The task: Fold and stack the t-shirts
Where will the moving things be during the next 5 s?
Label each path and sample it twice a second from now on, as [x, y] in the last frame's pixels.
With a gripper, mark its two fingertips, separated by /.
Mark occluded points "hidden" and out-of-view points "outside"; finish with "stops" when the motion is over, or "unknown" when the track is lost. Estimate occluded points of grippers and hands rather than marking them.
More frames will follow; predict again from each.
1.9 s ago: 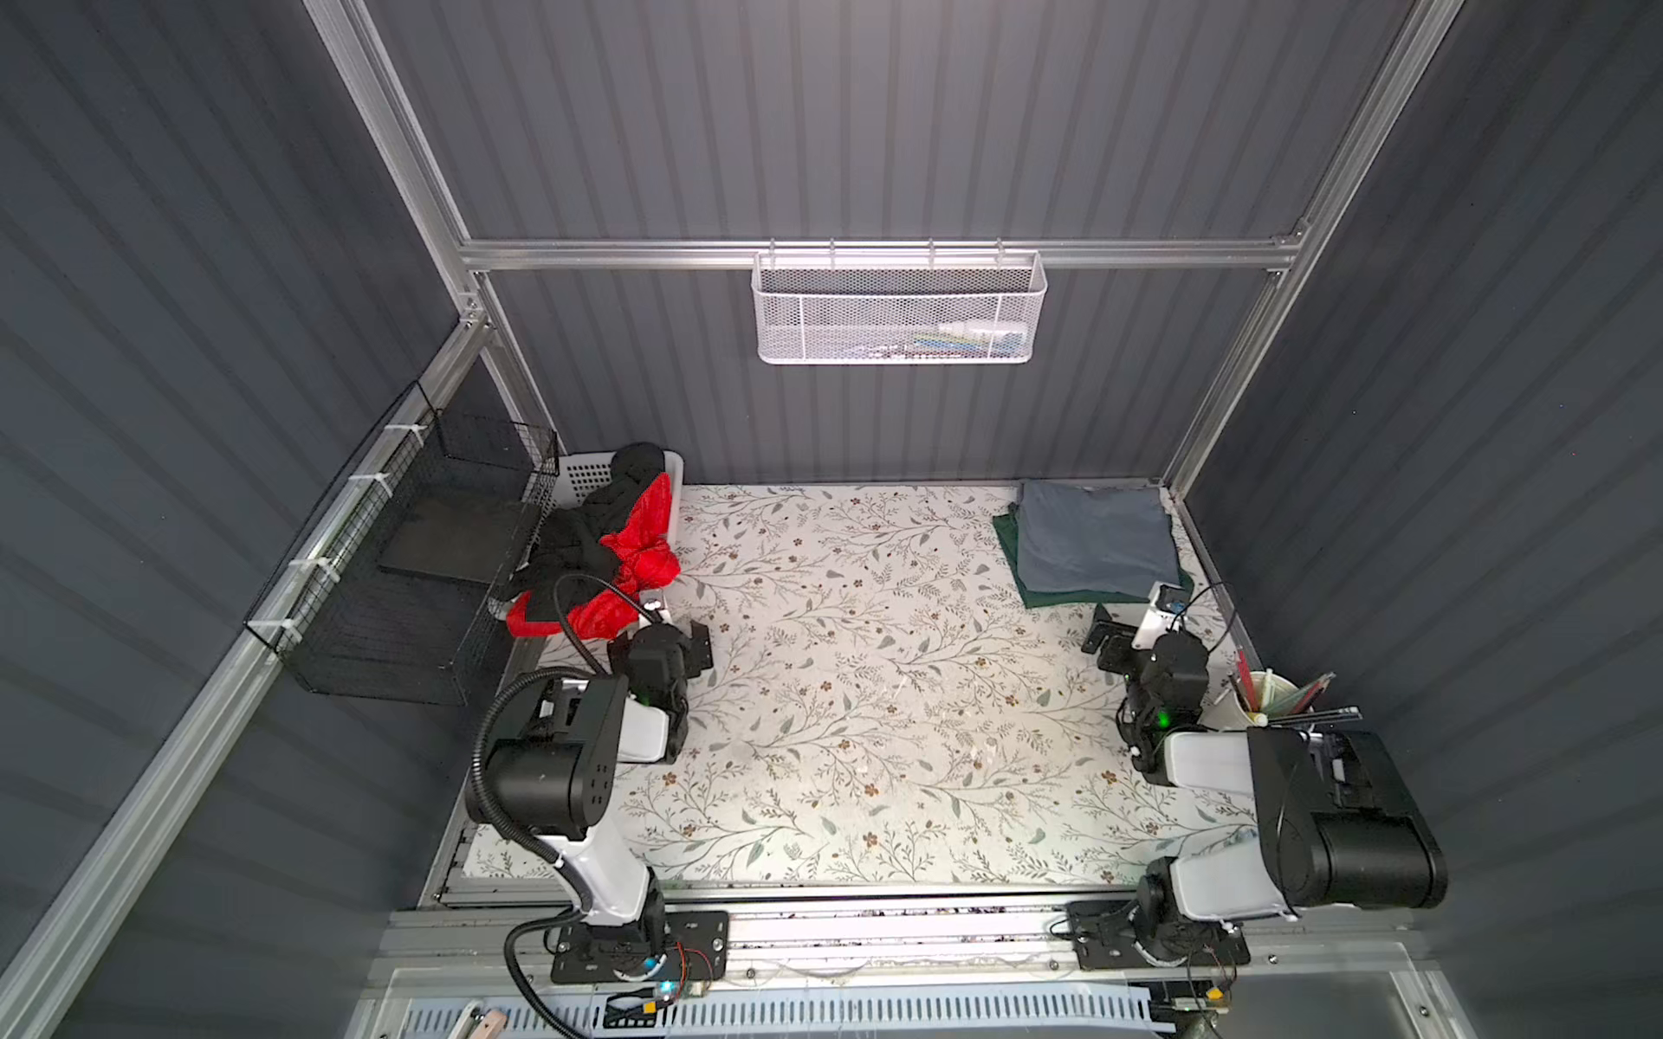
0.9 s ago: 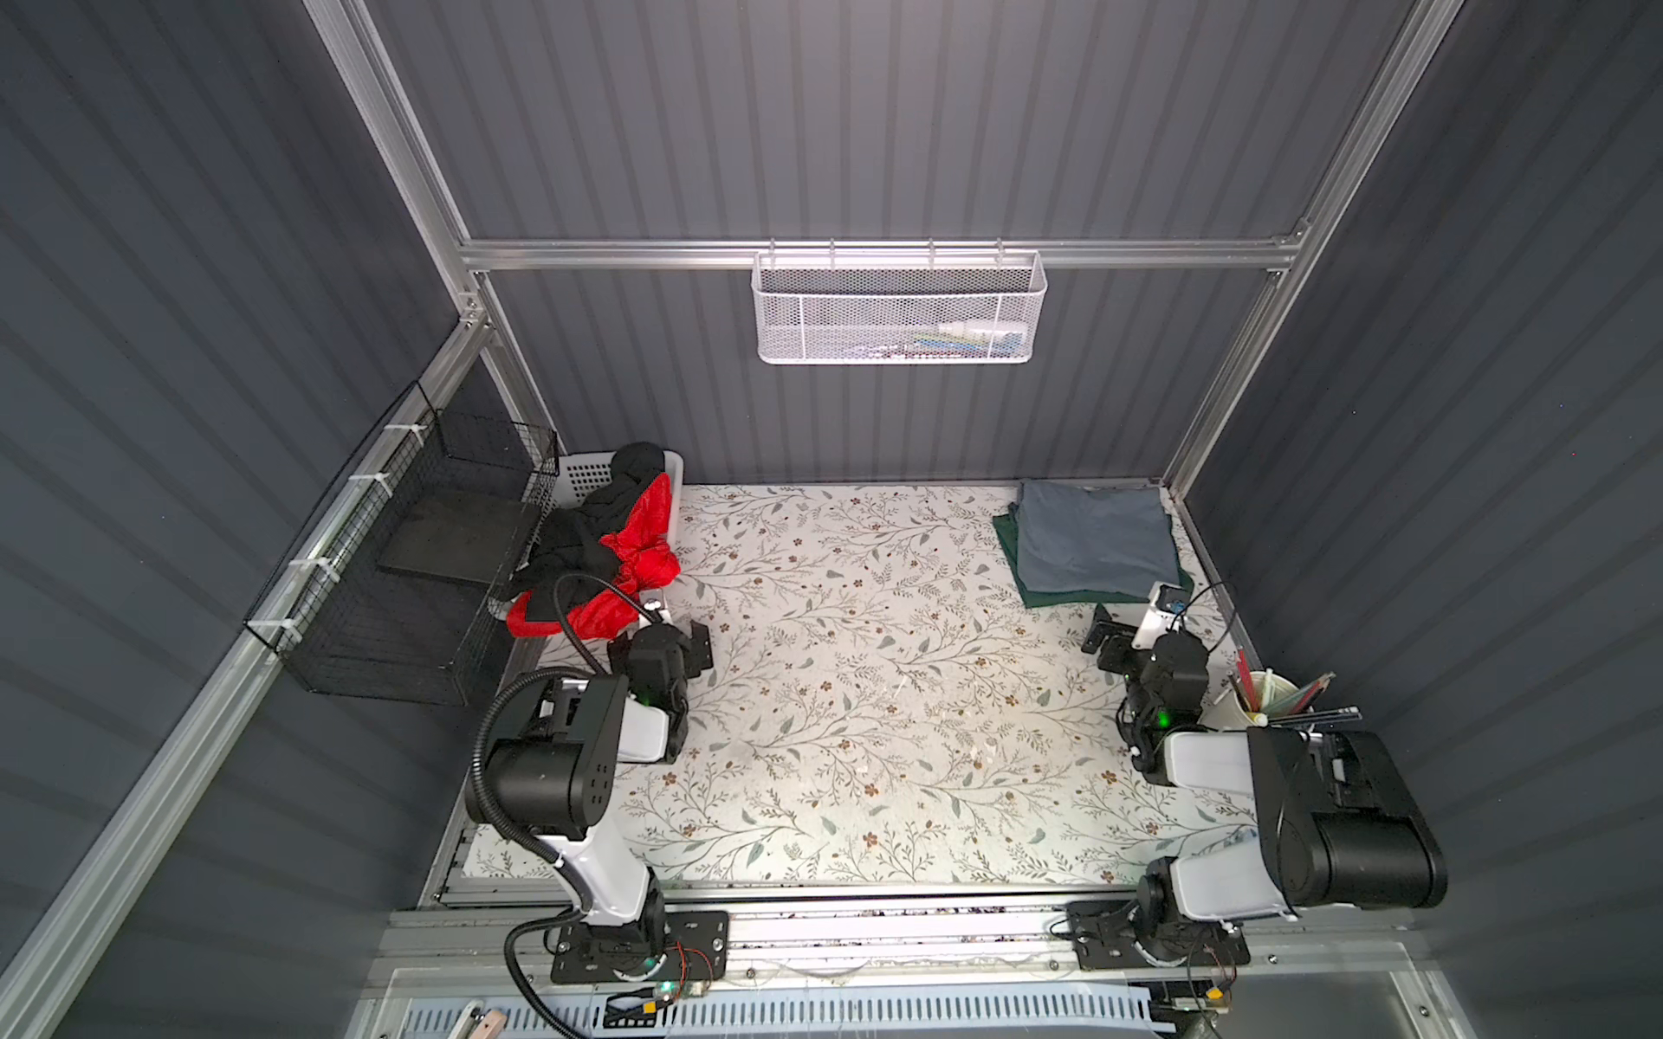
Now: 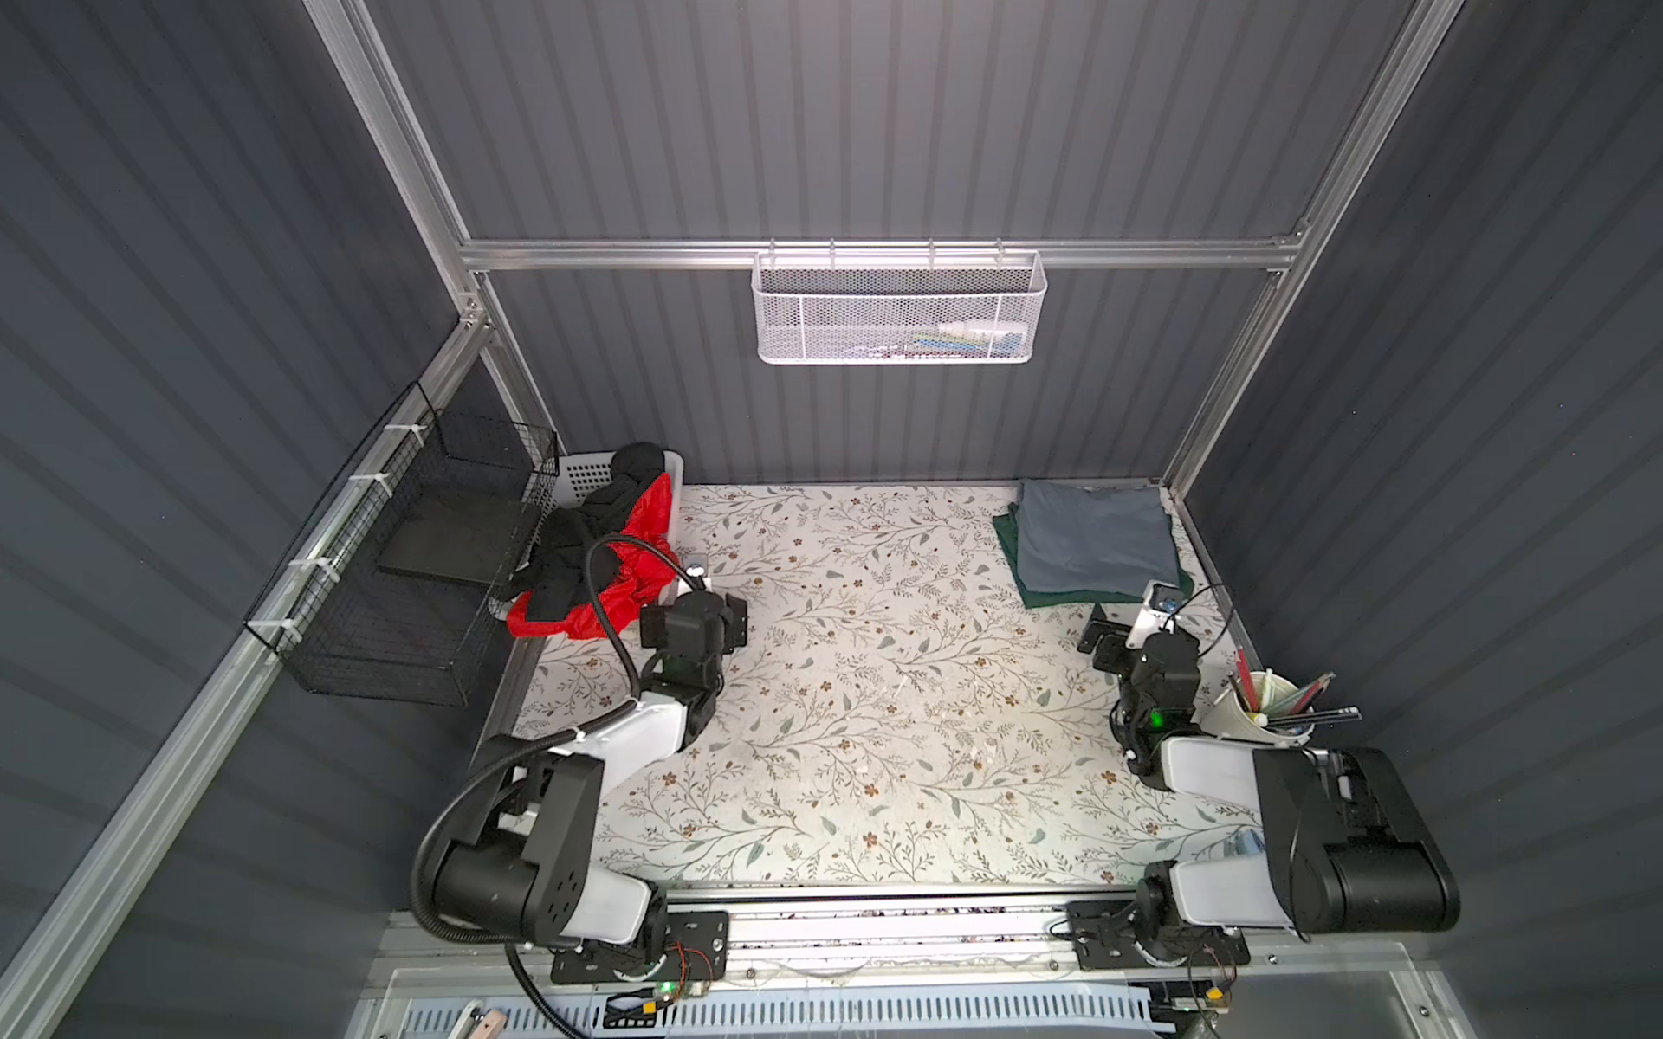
black t-shirt: [590, 522] [590, 522] [590, 522] [590, 522] [590, 522] [598, 510] [664, 500] [826, 538] [861, 584] [886, 618] [886, 616]
robot's left gripper: [655, 601]/[720, 600] [628, 546]/[694, 540] [566, 544]/[626, 533] [557, 558]/[602, 551] [565, 550]/[596, 543] [594, 540]/[595, 539] [637, 460]/[637, 460] [836, 438]/[841, 438] [802, 497]/[872, 503] [760, 536]/[830, 535] [752, 567]/[820, 565]
robot's right gripper: [1097, 606]/[1162, 618] [1100, 580]/[1157, 605] [1079, 661]/[1130, 689] [1074, 666]/[1126, 692] [1077, 678]/[1131, 705] [1083, 677]/[1137, 705] [1077, 675]/[1129, 705] [1072, 670]/[1122, 701] [1042, 688]/[1090, 719] [967, 709]/[1013, 726] [963, 704]/[972, 707]

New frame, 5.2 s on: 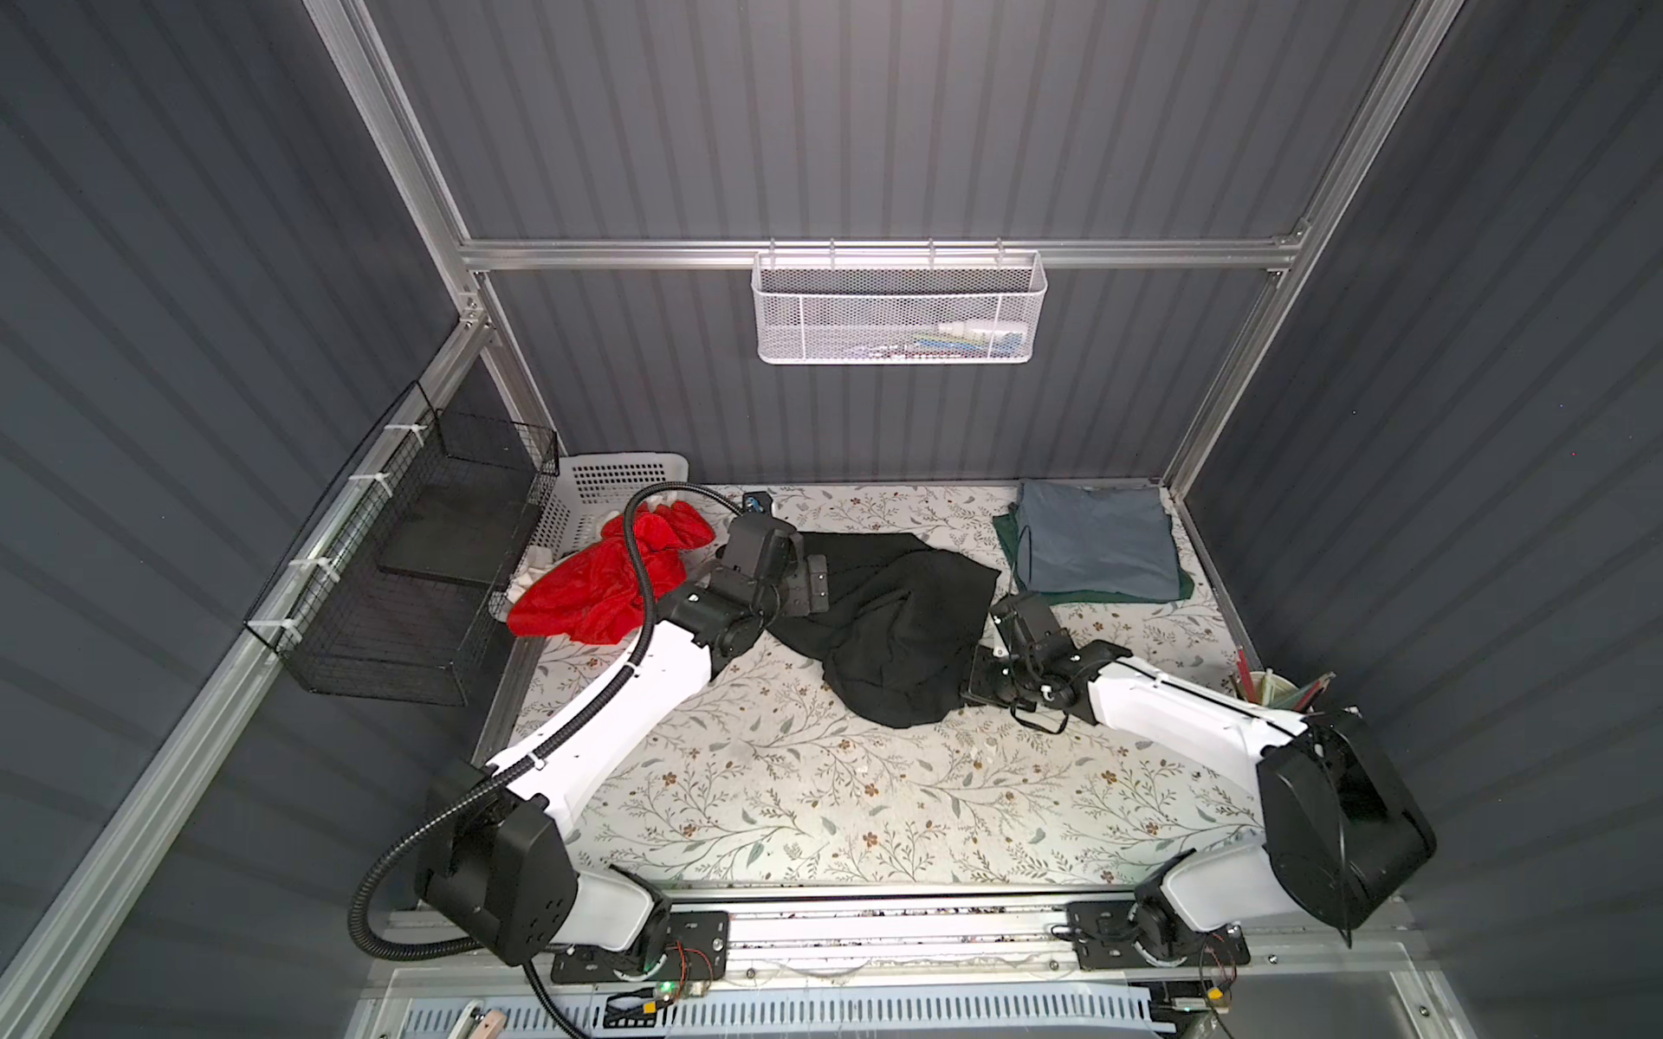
black t-shirt: [886, 616] [897, 613] [902, 618] [905, 621] [907, 621] [907, 623] [907, 623] [897, 628] [826, 656] [817, 633] [830, 592]
robot's left gripper: [748, 574]/[815, 572] [753, 597]/[819, 596] [827, 635]/[890, 644] [889, 686]/[945, 701] [918, 692]/[965, 705] [949, 693]/[959, 695] [949, 695]/[949, 695] [866, 644]/[866, 644] [715, 617]/[715, 617] [694, 623]/[694, 623] [702, 593]/[702, 593]
robot's right gripper: [966, 682]/[966, 682] [1017, 611]/[1017, 611] [1050, 618]/[1050, 618] [1062, 626]/[1063, 626] [1066, 635]/[1066, 635] [1072, 649]/[1072, 650] [1068, 655]/[1069, 655] [1017, 690]/[1018, 690] [964, 679]/[1014, 700] [921, 647]/[949, 658] [932, 596]/[932, 596]

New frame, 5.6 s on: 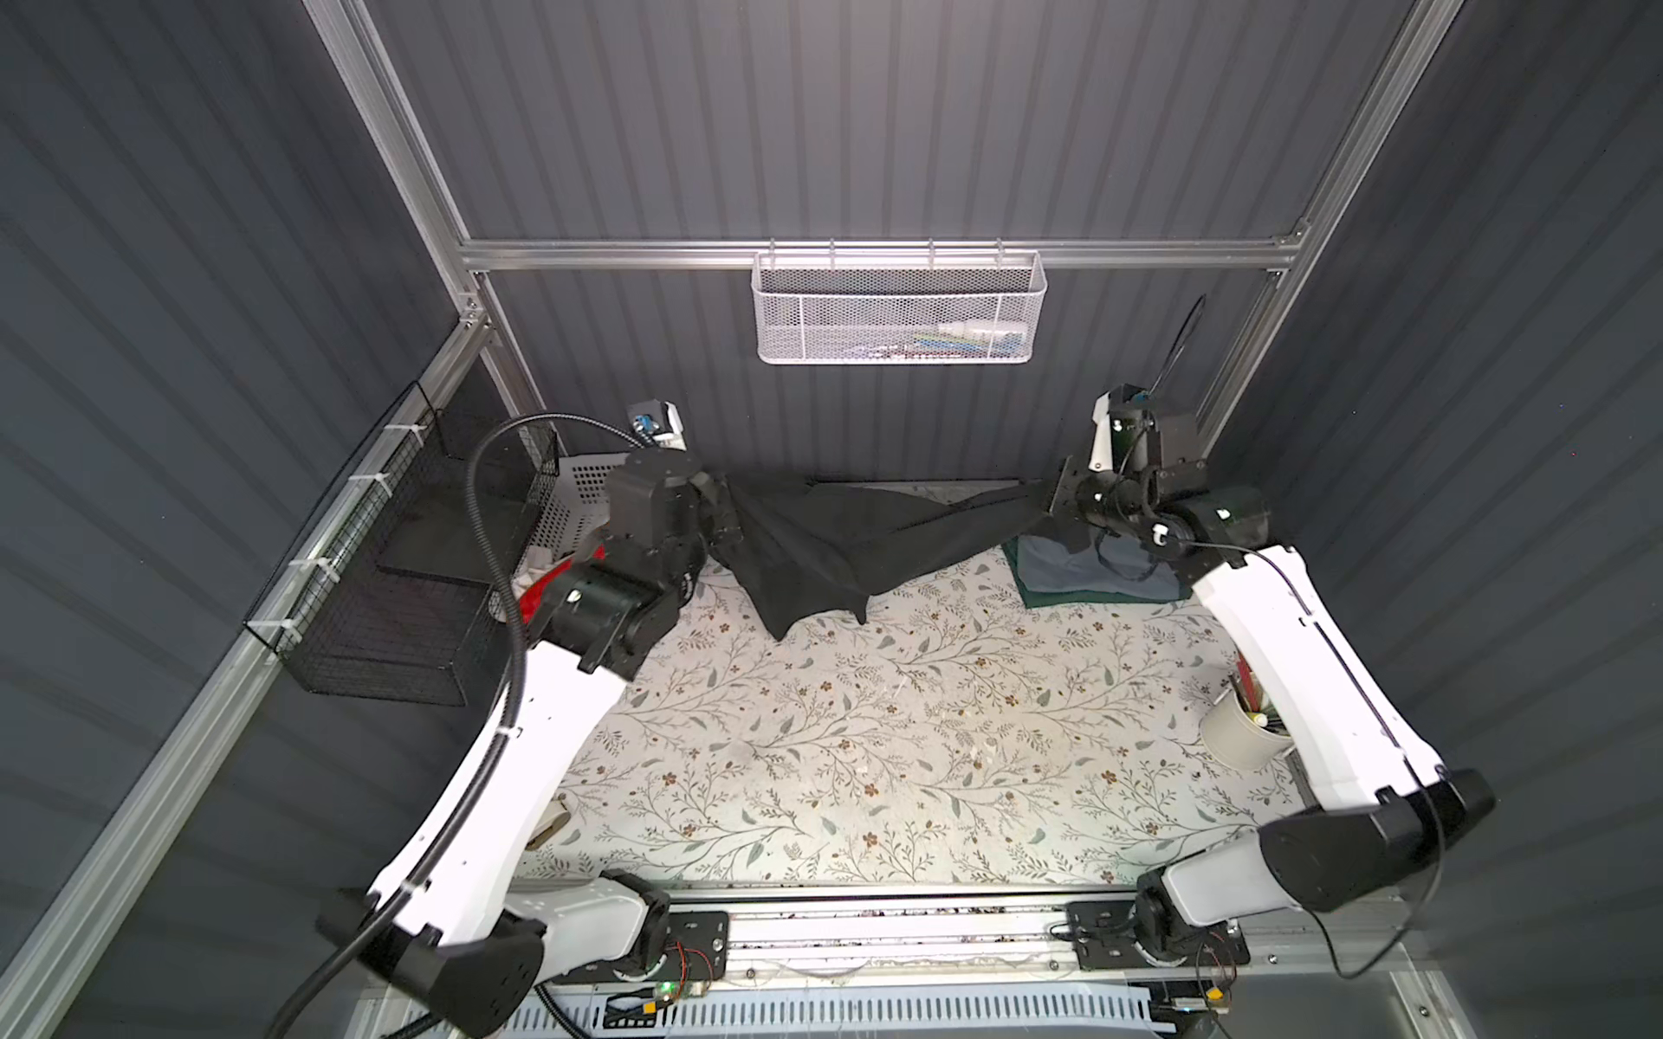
black t-shirt: [844, 543] [851, 591] [857, 639] [857, 626] [857, 626] [857, 625] [857, 622] [863, 614] stops
robot's left gripper: [695, 479]/[695, 479] [651, 473]/[651, 473] [710, 509]/[710, 509] [691, 538]/[757, 528] [680, 679]/[740, 666] [702, 715]/[751, 702] [719, 703]/[745, 696] [723, 692]/[724, 692] [703, 580]/[704, 579] [716, 597]/[717, 597] [716, 598]/[717, 597]
robot's right gripper: [1054, 480]/[1054, 480] [1083, 486]/[1083, 486] [1006, 505]/[1006, 505] [979, 522]/[1040, 528] [1012, 707]/[1054, 722] [973, 698]/[1007, 710] [970, 685]/[993, 691] [996, 677]/[996, 677] [988, 572]/[1008, 574] [970, 622]/[1013, 628] [958, 618]/[987, 628]

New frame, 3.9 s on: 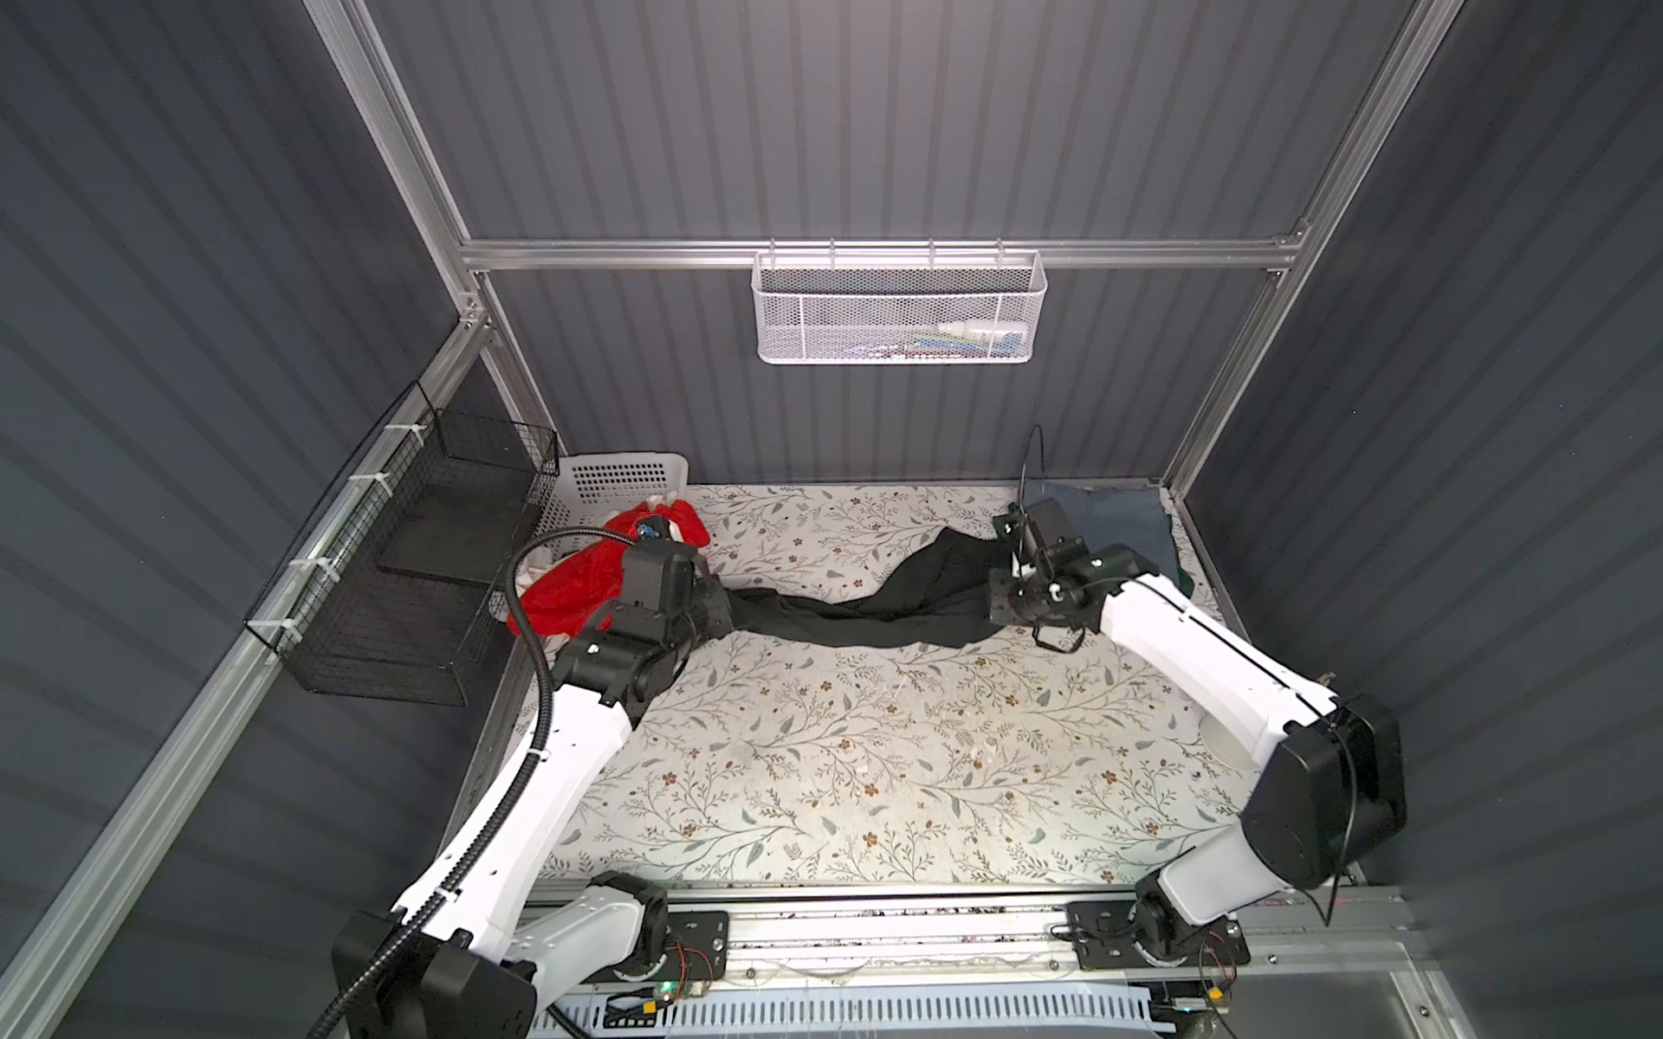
black t-shirt: [878, 600] [876, 605] [874, 609] [873, 610] [873, 610] [873, 610] [873, 610] [873, 610] [862, 567] [868, 545] [858, 646]
robot's left gripper: [702, 597]/[704, 597] [716, 595]/[717, 594] [716, 597]/[717, 597] [717, 600]/[718, 600] [715, 600]/[716, 600] [714, 600]/[715, 600] [713, 600]/[714, 600] [711, 602]/[712, 602] [721, 542]/[722, 542] [683, 541]/[684, 541] [698, 726]/[699, 726]
robot's right gripper: [1003, 604]/[1005, 604] [968, 606]/[1013, 611] [958, 624]/[989, 634] [965, 596]/[988, 604] [965, 597]/[986, 605] [983, 612]/[1004, 621] [977, 604]/[991, 611] [988, 575]/[988, 575] [1010, 508]/[1010, 508] [1084, 517]/[1084, 517] [1081, 710]/[1081, 710]

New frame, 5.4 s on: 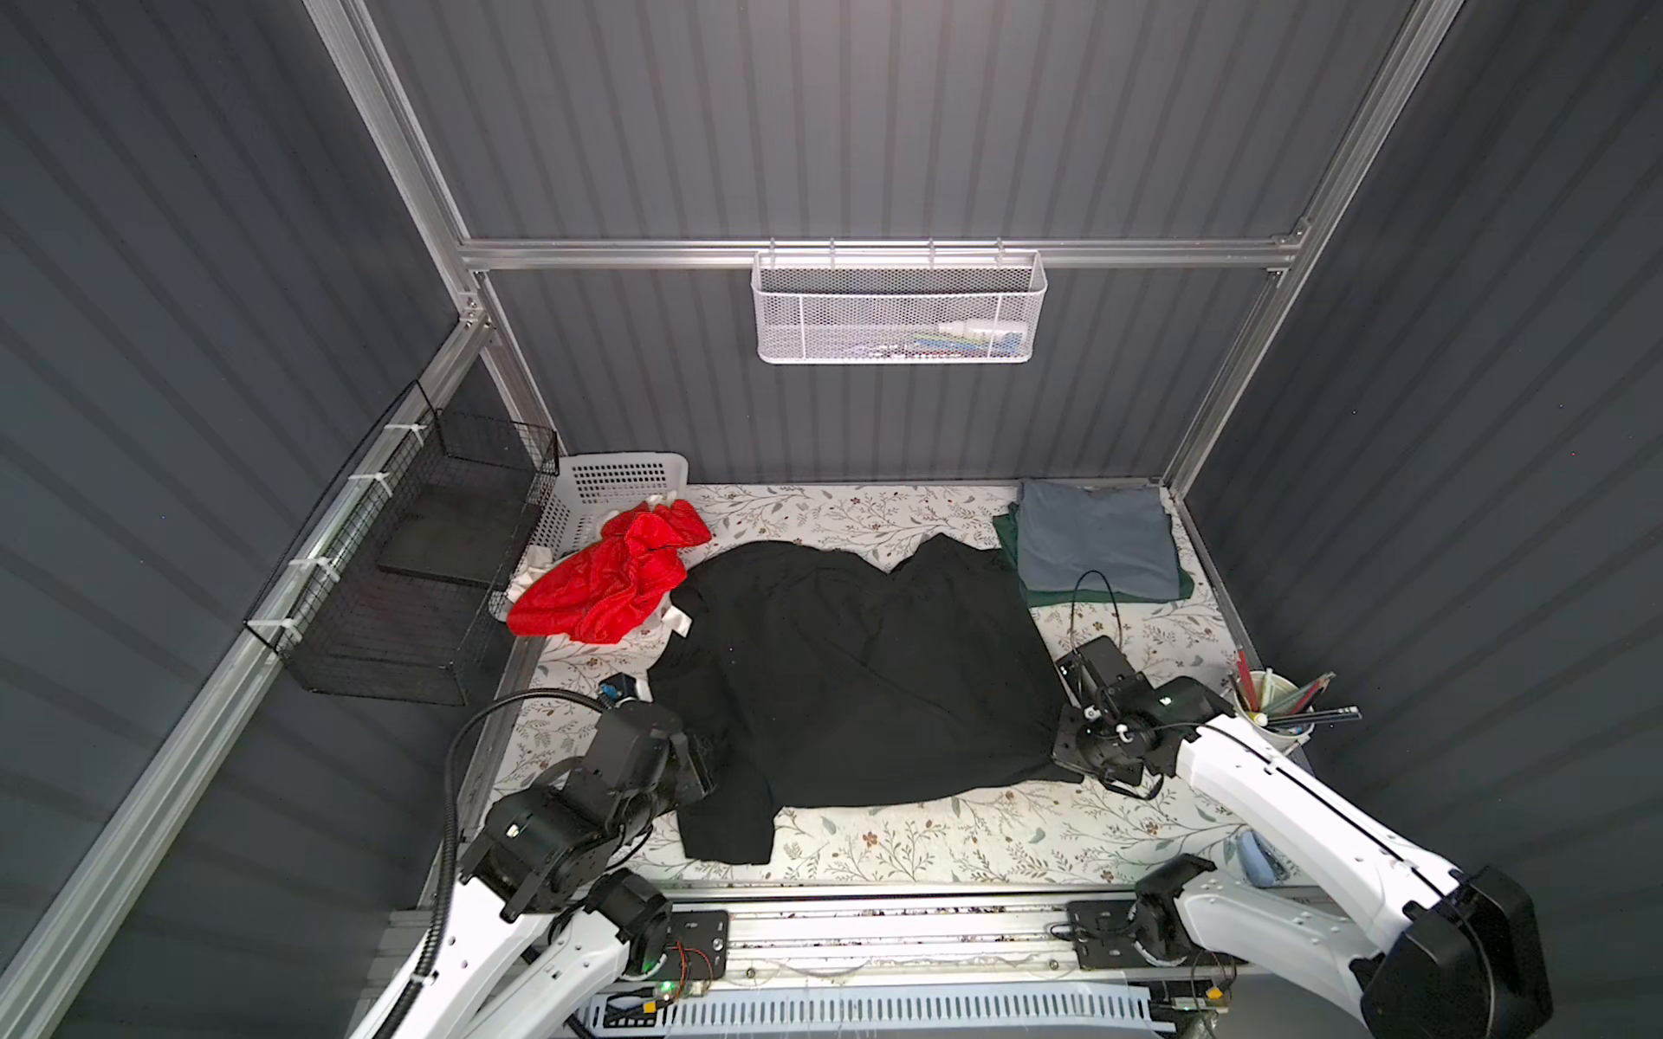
robot's left gripper: [663, 766]/[705, 750] [688, 686]/[753, 669] [716, 571]/[773, 553] [738, 551]/[790, 538] [727, 531]/[776, 518] [736, 537]/[784, 526] [728, 531]/[776, 520] [718, 534]/[765, 522] [729, 531]/[774, 520] [751, 552]/[778, 548] [771, 561]/[772, 560]
robot's right gripper: [1069, 753]/[1077, 756] [1005, 665]/[1059, 685] [963, 566]/[1004, 579] [957, 552]/[982, 562] [963, 565]/[988, 575] [963, 552]/[980, 560] [982, 551]/[982, 551] [1045, 530]/[1045, 530] [1036, 544]/[1036, 544] stops

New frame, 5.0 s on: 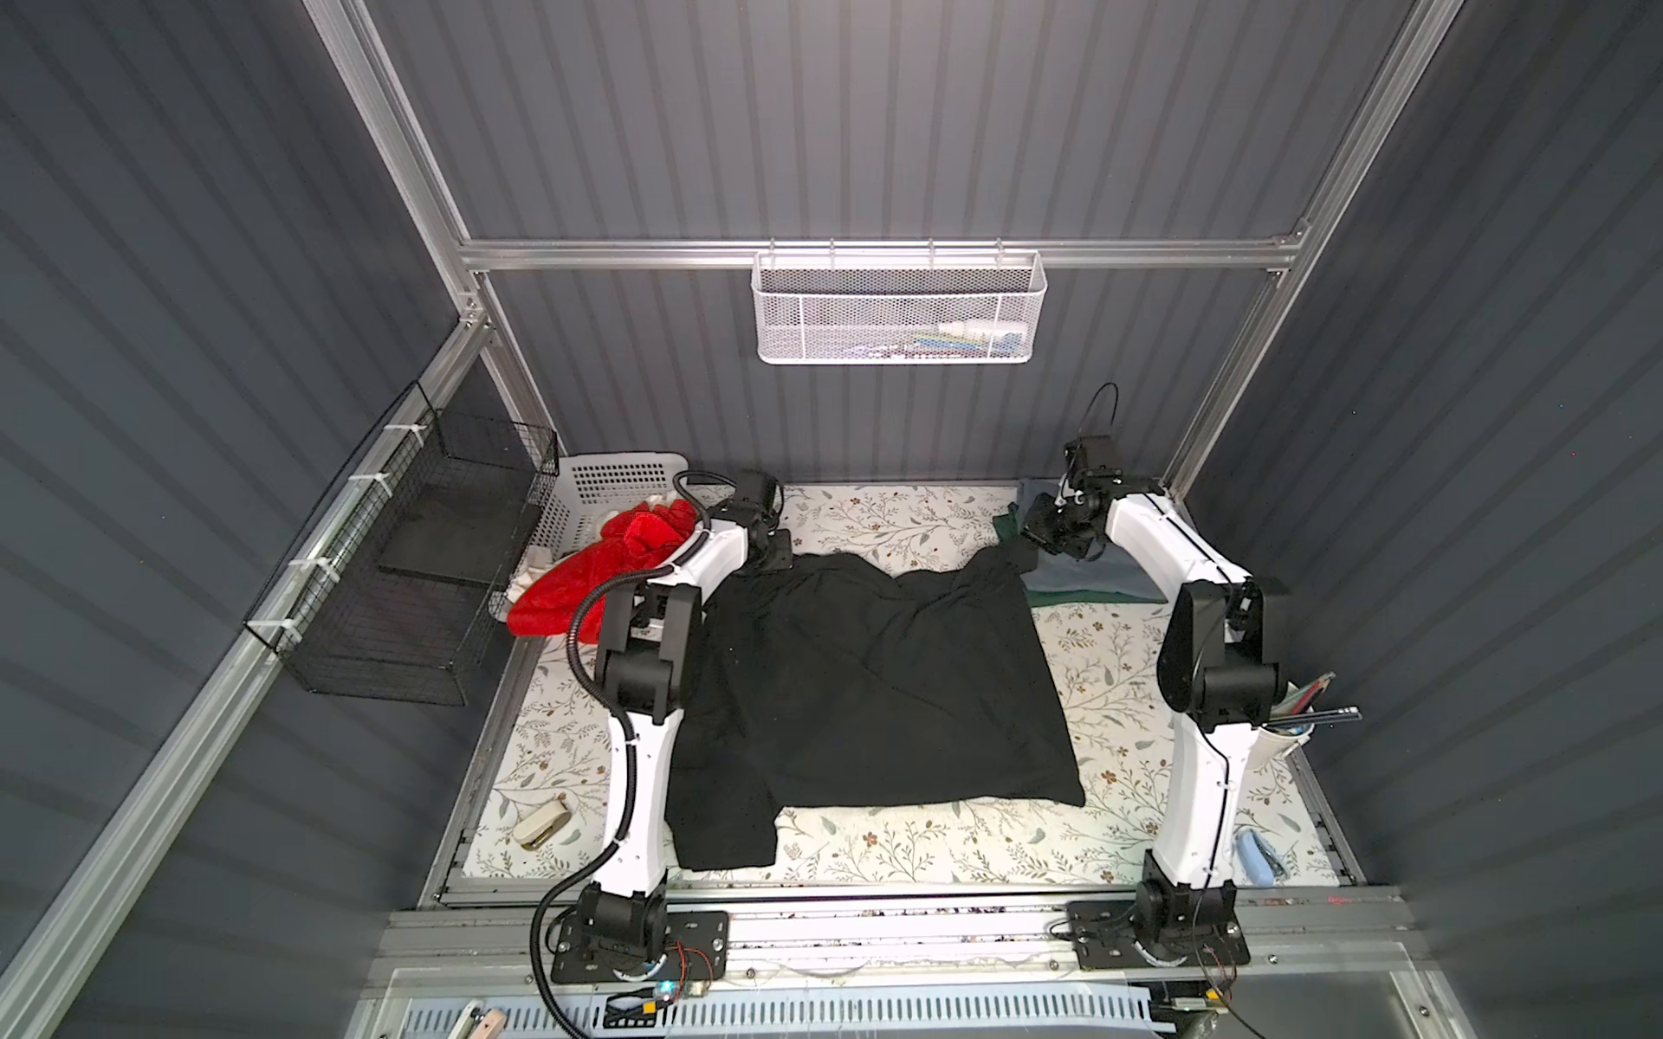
robot's left gripper: [771, 561]/[772, 560] [737, 612]/[739, 612] [690, 646]/[732, 636] [726, 609]/[762, 597] [763, 615]/[770, 612] [754, 578]/[754, 578] [735, 482]/[735, 482] [751, 492]/[751, 492] [754, 557]/[754, 557] [721, 647]/[754, 641] [740, 597]/[781, 585]
robot's right gripper: [1029, 538]/[1029, 538] [1037, 575]/[1037, 575] [1047, 638]/[1047, 638] [1050, 650]/[1050, 650] [1049, 646]/[1049, 646] [1051, 604]/[1051, 604] [1034, 522]/[1034, 522] [1025, 514]/[1025, 514] [1038, 540]/[1038, 540] [1046, 598]/[1046, 598] [1044, 609]/[1044, 609]

